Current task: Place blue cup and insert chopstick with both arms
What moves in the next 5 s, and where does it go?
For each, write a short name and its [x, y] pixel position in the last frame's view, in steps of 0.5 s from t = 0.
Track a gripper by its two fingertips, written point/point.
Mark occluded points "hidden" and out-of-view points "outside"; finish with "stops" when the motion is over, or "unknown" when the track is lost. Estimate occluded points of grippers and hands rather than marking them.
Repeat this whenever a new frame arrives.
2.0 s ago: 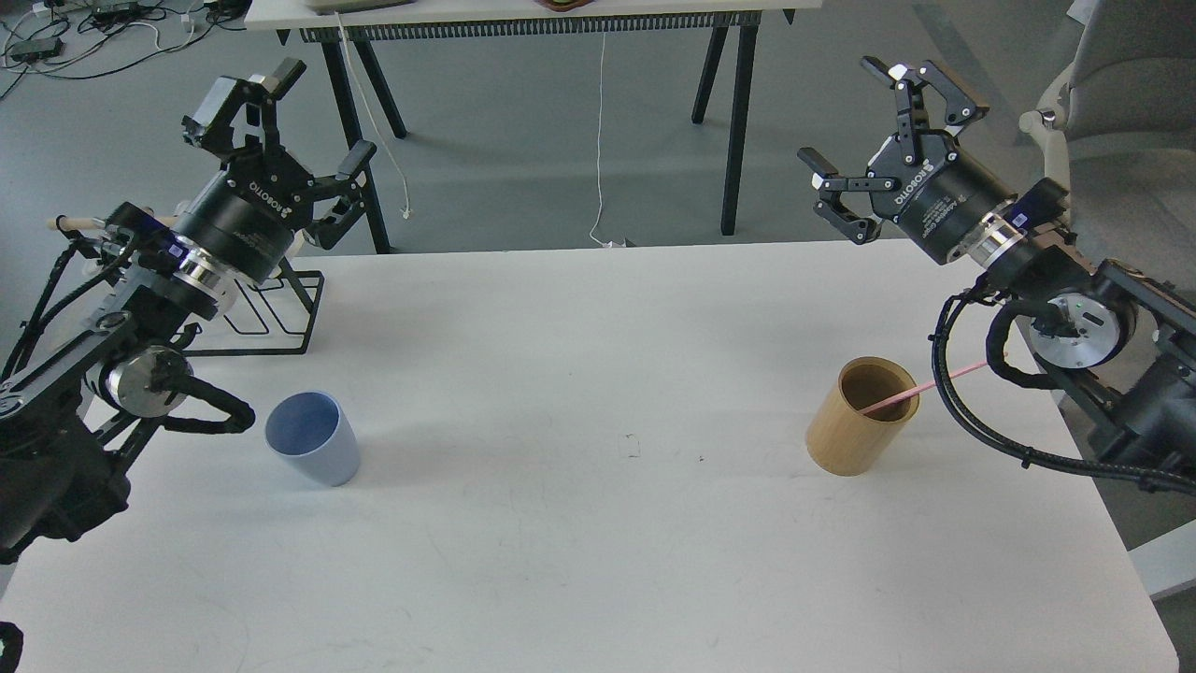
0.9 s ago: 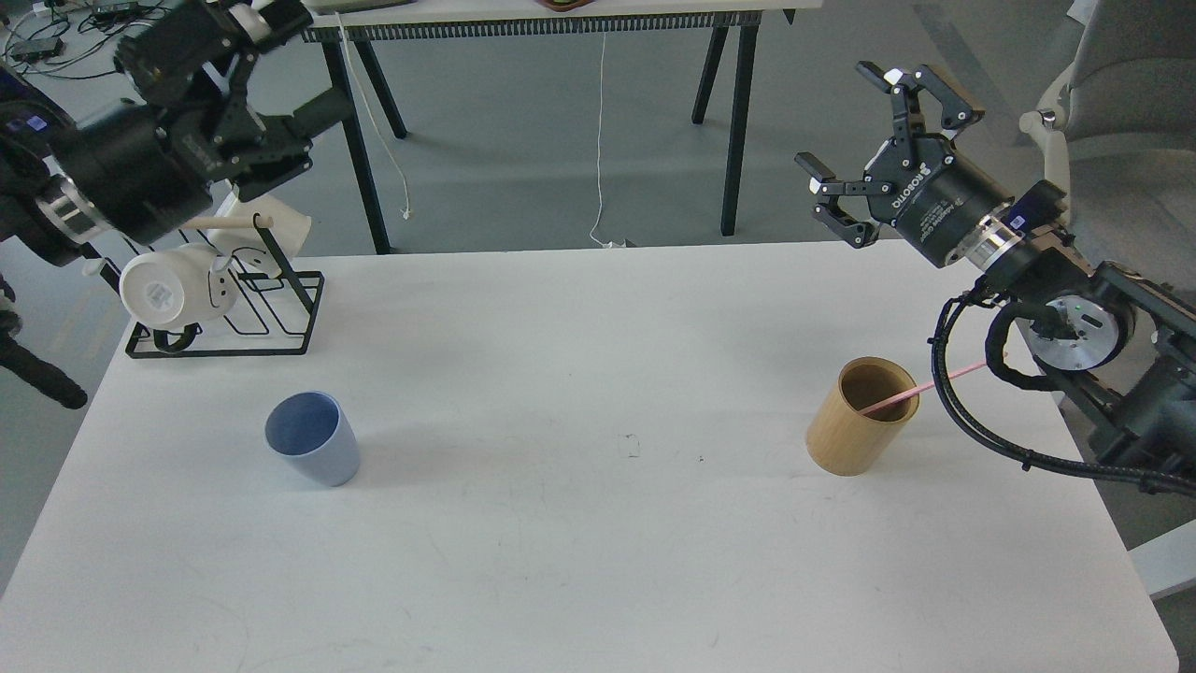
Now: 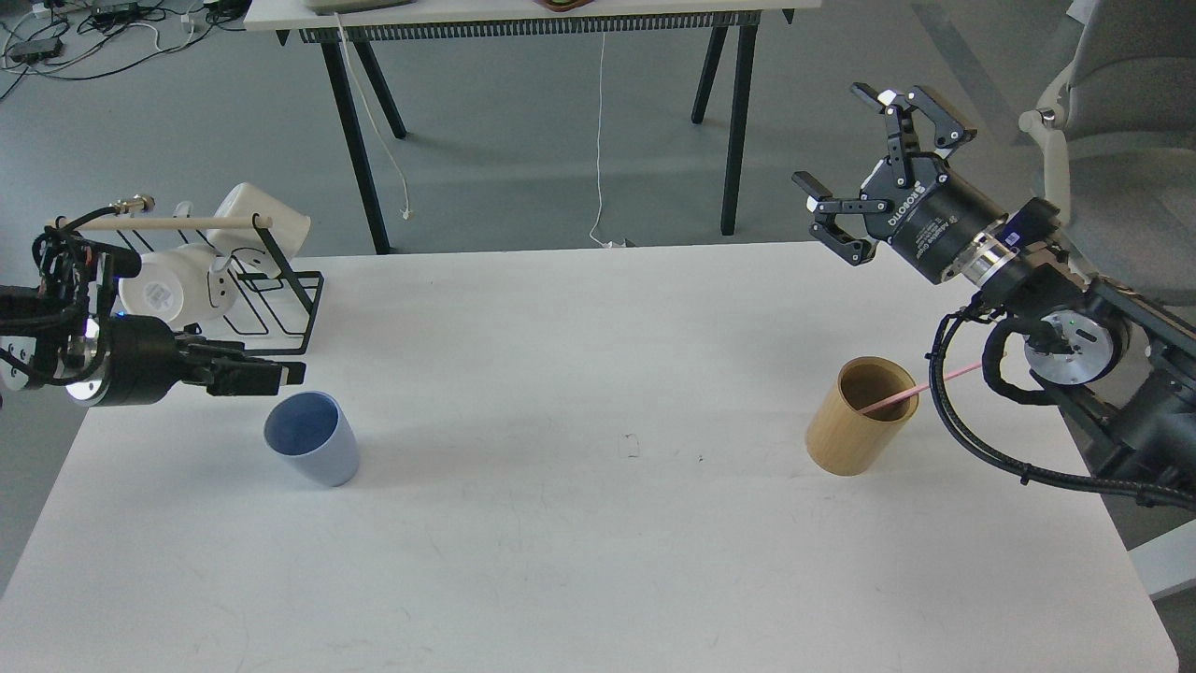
blue cup: [312, 439] [312, 439] [312, 439] [312, 439] [368, 390] [429, 337] [521, 332] [605, 374] [656, 411] [646, 419] [652, 437]
robot's left gripper: [294, 373]/[235, 352] [312, 399]/[255, 381] [308, 412]/[257, 397] [292, 414]/[276, 409] [291, 418]/[291, 418] [374, 333]/[374, 333] [495, 324]/[495, 324] [593, 349]/[593, 349] [645, 375]/[645, 375] [637, 389]/[634, 384] [667, 417]/[640, 378]
robot's right gripper: [856, 87]/[799, 168] [857, 90]/[801, 171] [857, 89]/[800, 170] [864, 85]/[806, 167] [866, 84]/[808, 166] [900, 59]/[836, 143] [1005, 18]/[927, 105] [1031, 37]/[954, 120] [1037, 41]/[960, 123] [1027, 49]/[951, 130] [1024, 52]/[950, 133]

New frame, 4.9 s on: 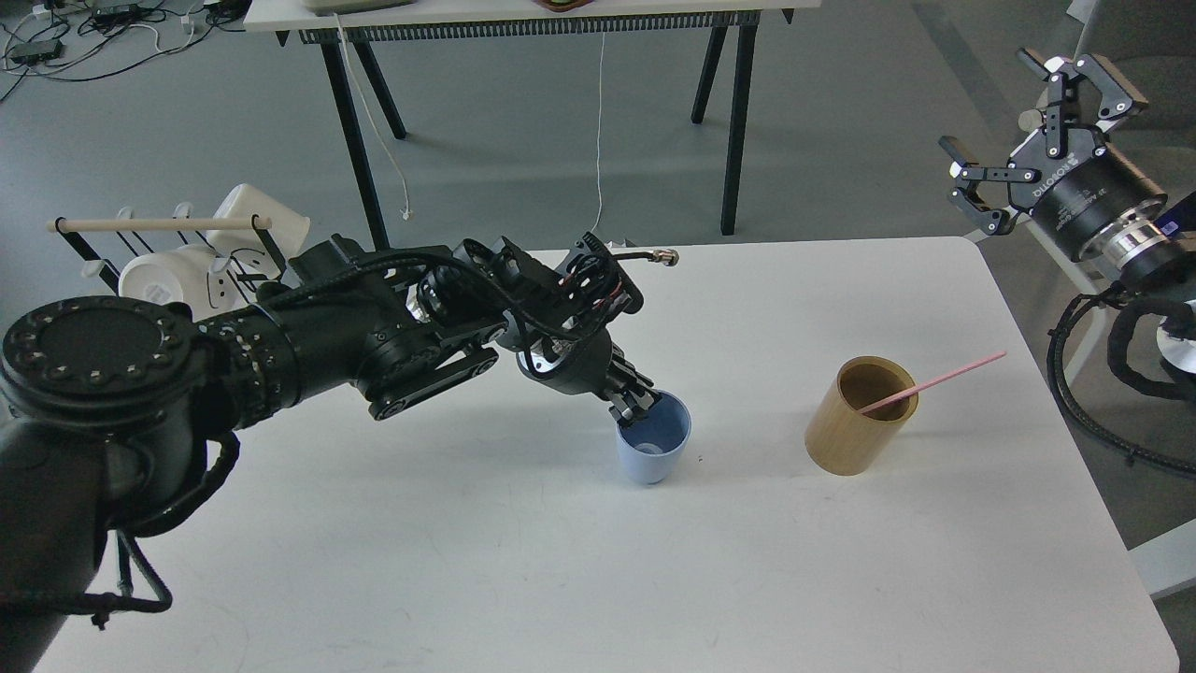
robot's left gripper: [653, 407]/[639, 386] [704, 241]/[656, 252] outside/[462, 50] [366, 22]/[424, 99] [366, 48]/[422, 123] [366, 66]/[421, 139] [367, 78]/[421, 150] [366, 89]/[420, 160] [365, 100]/[418, 170] [367, 103]/[420, 172] [370, 116]/[421, 184]
robot's right gripper: [1026, 51]/[951, 132] [1000, 43]/[958, 131] [987, 186]/[1034, 209] [986, 340]/[1042, 345] [927, 384]/[963, 392] [898, 380]/[927, 388] [896, 369]/[924, 377] [904, 365]/[923, 371] [910, 365]/[921, 369] [909, 365]/[928, 370] [909, 384]/[926, 389]

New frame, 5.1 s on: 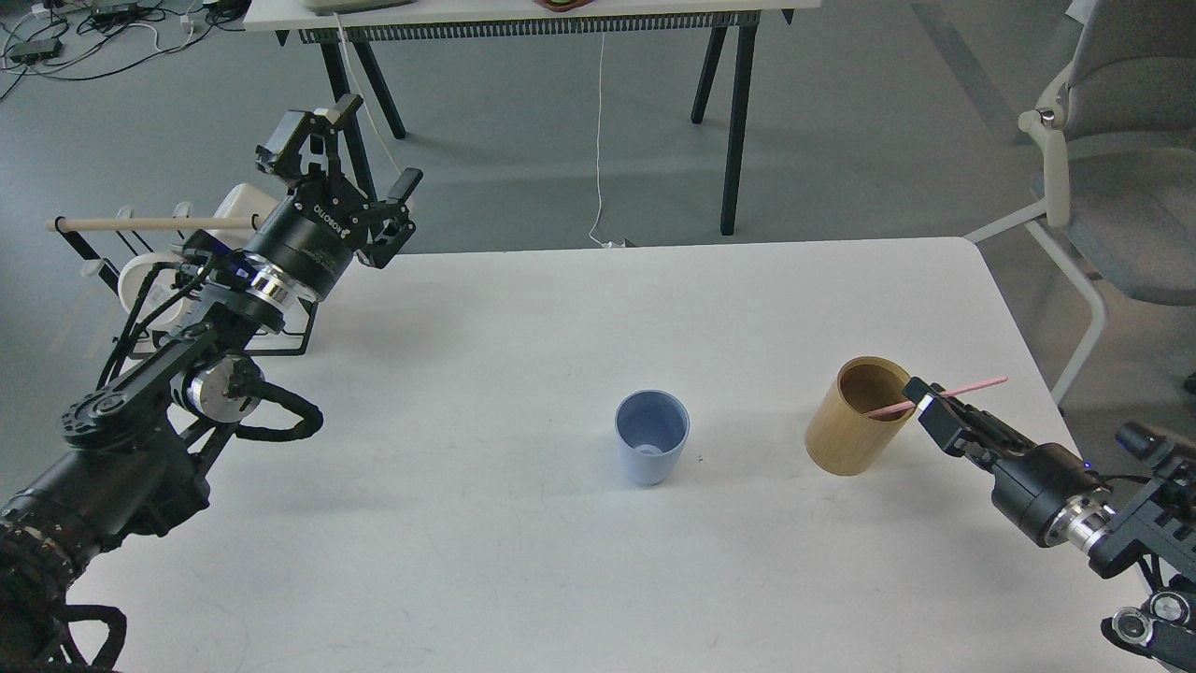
pink chopstick: [918, 402] [918, 403] [918, 404] [918, 402] [932, 388] [950, 368] [979, 290] [837, 186] [748, 285] [735, 314] [723, 341]
robot's left gripper: [370, 117]/[421, 184] [369, 124]/[421, 191] [369, 126]/[420, 193] [367, 129]/[418, 195] [367, 133]/[419, 199] [372, 136]/[423, 201] [376, 138]/[427, 203] [370, 145]/[422, 210] [373, 147]/[424, 212] [375, 155]/[425, 219] [371, 162]/[421, 225]
robot's right gripper: [911, 386]/[926, 390] [911, 383]/[922, 386] [915, 382]/[923, 384] [917, 379]/[922, 380] [924, 375]/[926, 376] [954, 348]/[957, 349] [987, 254]/[989, 255] [852, 148]/[853, 148] [746, 255]/[748, 255] [733, 296]/[735, 295] [718, 318]/[720, 317]

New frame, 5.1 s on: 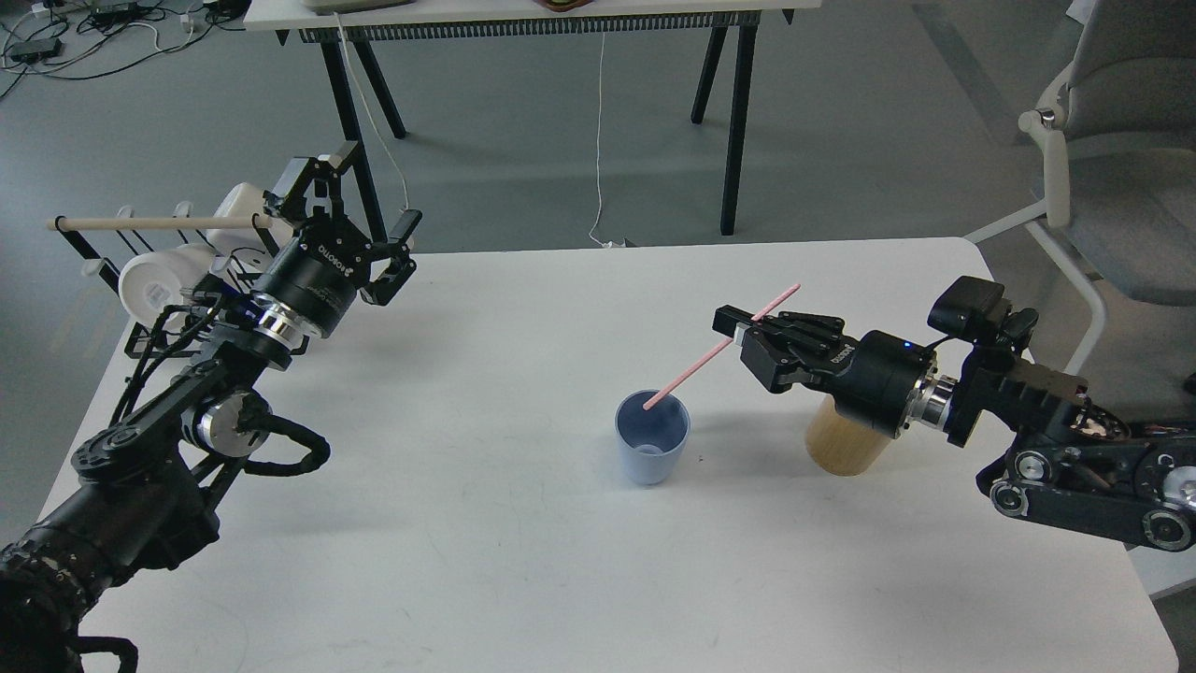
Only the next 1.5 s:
pink chopstick: [721, 346] [687, 427] [681, 443] [684, 439]
robot's right gripper: [717, 320]/[720, 318] [693, 342]/[714, 331] [690, 250]/[733, 244] [827, 38]/[798, 119]

